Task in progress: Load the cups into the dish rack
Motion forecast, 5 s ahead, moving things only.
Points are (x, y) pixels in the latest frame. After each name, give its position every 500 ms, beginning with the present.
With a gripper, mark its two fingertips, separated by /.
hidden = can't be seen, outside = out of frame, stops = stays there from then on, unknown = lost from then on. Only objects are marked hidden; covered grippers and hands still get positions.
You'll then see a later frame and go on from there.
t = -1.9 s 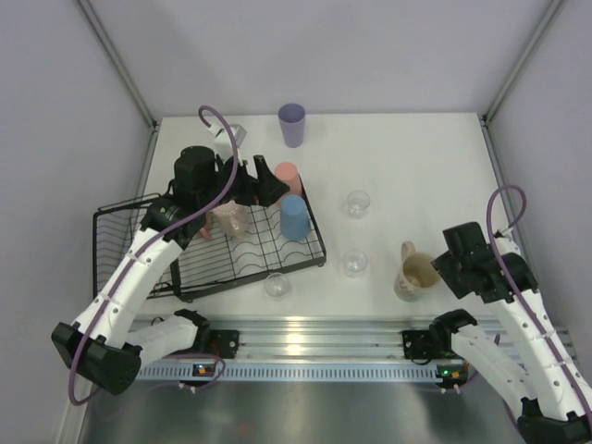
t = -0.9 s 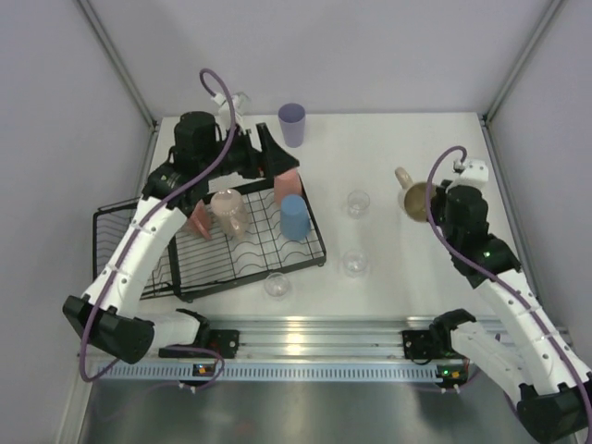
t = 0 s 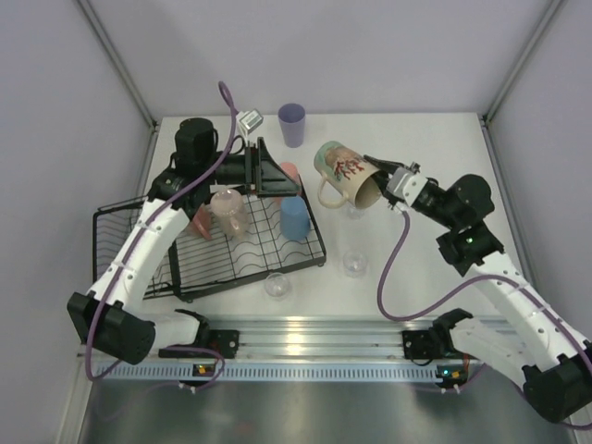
cream patterned mug: (347, 175) (330, 180) (327, 177) (328, 171) (319, 166) (308, 161) (294, 158) (267, 184) (264, 224) (265, 239) (256, 233)
robot's left gripper: (297, 192)/(301, 188) (308, 205)/(311, 200) (305, 198)/(311, 192) (305, 198)/(311, 191) (318, 203)/(321, 197) (320, 200)/(321, 197) (299, 194)/(303, 193) (258, 215)/(264, 215) (253, 240)/(259, 241) (248, 248)/(254, 248) (240, 243)/(246, 244)
robot's right gripper: (361, 159)/(363, 156) (328, 174)/(329, 171) (342, 162)/(343, 159) (343, 157)/(345, 154) (337, 152)/(338, 150) (336, 160)/(344, 149) (344, 196)/(368, 164) (343, 192)/(374, 159) (343, 189)/(374, 159) (333, 188)/(362, 158) (279, 156)/(302, 147)

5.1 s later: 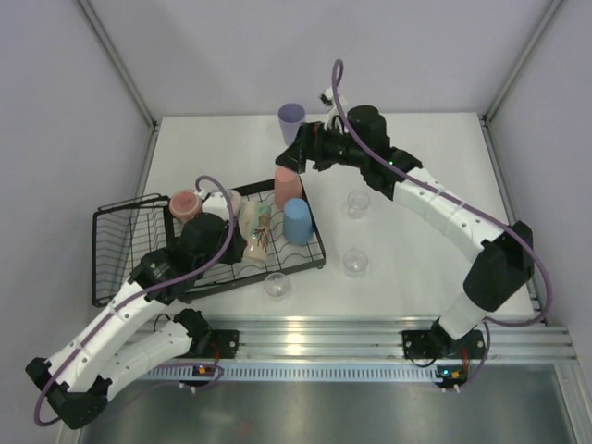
cream patterned mug: (254, 232) (254, 224) (255, 217) (255, 218) (258, 222) (258, 218) (258, 215) (260, 201) (256, 196) (266, 191) (293, 187)
robot's left gripper: (238, 241)/(245, 242) (235, 235)/(242, 236) (237, 224)/(243, 225) (239, 221)/(246, 222) (244, 221)/(251, 222) (248, 226)/(254, 228) (246, 214)/(252, 215) (249, 196)/(255, 196) (249, 188)/(256, 188) (254, 188)/(260, 187) (258, 192)/(274, 189)
robot's right gripper: (276, 161)/(299, 155) (264, 182)/(285, 179) (256, 190)/(276, 191) (250, 189)/(267, 193) (250, 192)/(265, 195) (254, 195)/(266, 195) (268, 176)/(288, 172) (273, 215)/(295, 189) (258, 210)/(283, 191) (278, 184)/(283, 180) (305, 175)/(309, 172)

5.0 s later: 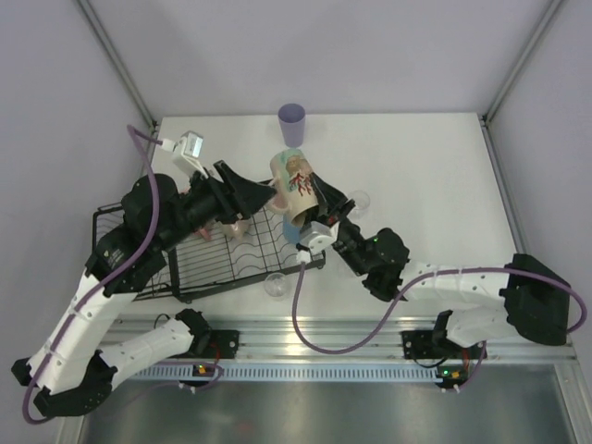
cream patterned mug: (295, 187) (302, 193) (309, 199) (315, 204) (311, 205) (311, 204) (300, 194) (283, 189) (264, 189) (260, 205) (260, 216)
robot's left gripper: (260, 192)/(276, 189) (295, 222)/(308, 222) (305, 228)/(315, 226) (306, 230)/(309, 228) (308, 241)/(311, 239) (309, 238)/(311, 237) (301, 228)/(305, 227) (285, 221)/(289, 221) (258, 220)/(263, 220) (249, 237)/(255, 238) (250, 237)/(256, 237)
robot's right gripper: (306, 176)/(310, 172) (322, 181)/(325, 178) (323, 195)/(326, 192) (323, 200)/(326, 197) (316, 200)/(319, 198) (316, 201)/(322, 197) (309, 214)/(323, 199) (319, 204)/(347, 183) (331, 180)/(371, 154) (328, 182)/(366, 157) (306, 137)/(331, 121)

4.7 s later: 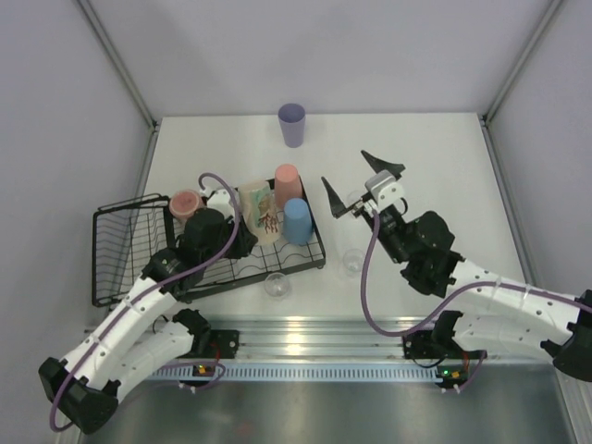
cream patterned mug: (259, 213) (261, 218) (260, 215) (260, 215) (261, 216) (263, 222) (266, 227) (267, 228) stops
robot's left gripper: (250, 238)/(255, 238) (250, 241)/(256, 241) (250, 238)/(255, 238) (250, 237)/(255, 238) (251, 239)/(256, 240) (252, 243)/(258, 244) (255, 250)/(261, 250) (256, 250)/(262, 250) (254, 250)/(260, 251) (256, 249)/(261, 250) (249, 250)/(264, 250)
robot's right gripper: (324, 174)/(361, 150) (279, 139)/(297, 127) (272, 176)/(282, 173) (274, 182)/(277, 181) (263, 189)/(265, 187) (264, 191)/(266, 190) (255, 196)/(256, 194) (251, 199)/(252, 198) (264, 199)/(265, 197) (259, 204)/(260, 202) (261, 208)/(262, 207)

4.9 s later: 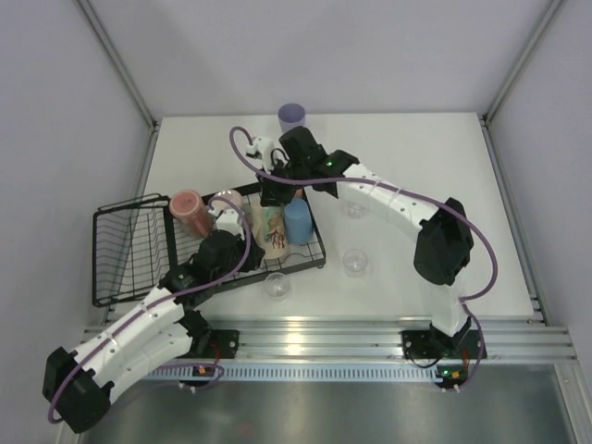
cream patterned mug: (269, 229) (268, 238) (268, 245) stops
robot's left gripper: (252, 250)/(263, 250) (245, 249)/(263, 249) (243, 234)/(261, 234) (240, 228)/(259, 226) (275, 218)/(287, 220) (275, 234)/(286, 237) (268, 230)/(280, 232) (269, 199)/(287, 202) (259, 184)/(279, 184) (257, 195)/(276, 195) (252, 200)/(271, 200)
robot's right gripper: (261, 206)/(262, 204) (261, 217)/(262, 216) (268, 225)/(268, 224) (269, 220)/(270, 218) (325, 181)/(327, 180) (330, 181)/(332, 180) (328, 182)/(330, 181) (322, 164)/(334, 161) (309, 105)/(322, 107) (302, 114)/(314, 117) (302, 115)/(309, 117)

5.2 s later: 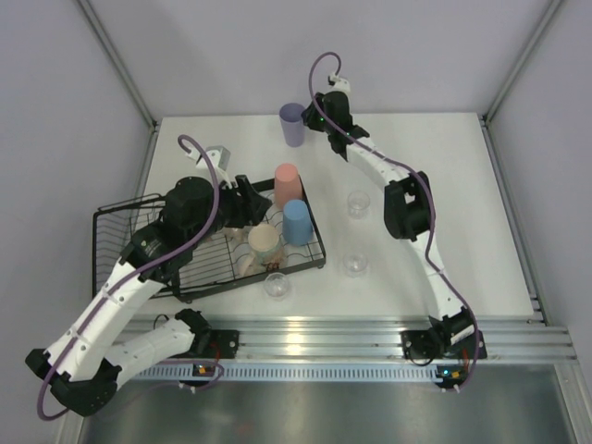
purple plastic cup: (293, 124) (287, 137) (275, 157) (271, 169) (271, 169) (271, 168) (274, 167) (284, 165) (302, 145) (325, 107) (315, 116)
robot's left gripper: (250, 201)/(270, 201) (251, 202)/(270, 202) (244, 198)/(265, 197) (229, 142)/(247, 136) (242, 166)/(253, 161) (246, 172)/(257, 166) (250, 169)/(260, 164) (259, 165)/(268, 160) (265, 154)/(278, 146) (263, 108)/(276, 99) (282, 127)/(292, 120)
robot's right gripper: (302, 118)/(306, 119) (306, 143)/(309, 143) (295, 141)/(298, 142) (288, 123)/(297, 124) (286, 150)/(293, 151) (285, 166)/(291, 168) (279, 158)/(284, 159) (284, 156)/(284, 156) (313, 148)/(313, 148) (340, 97)/(340, 97) (327, 109)/(327, 109)

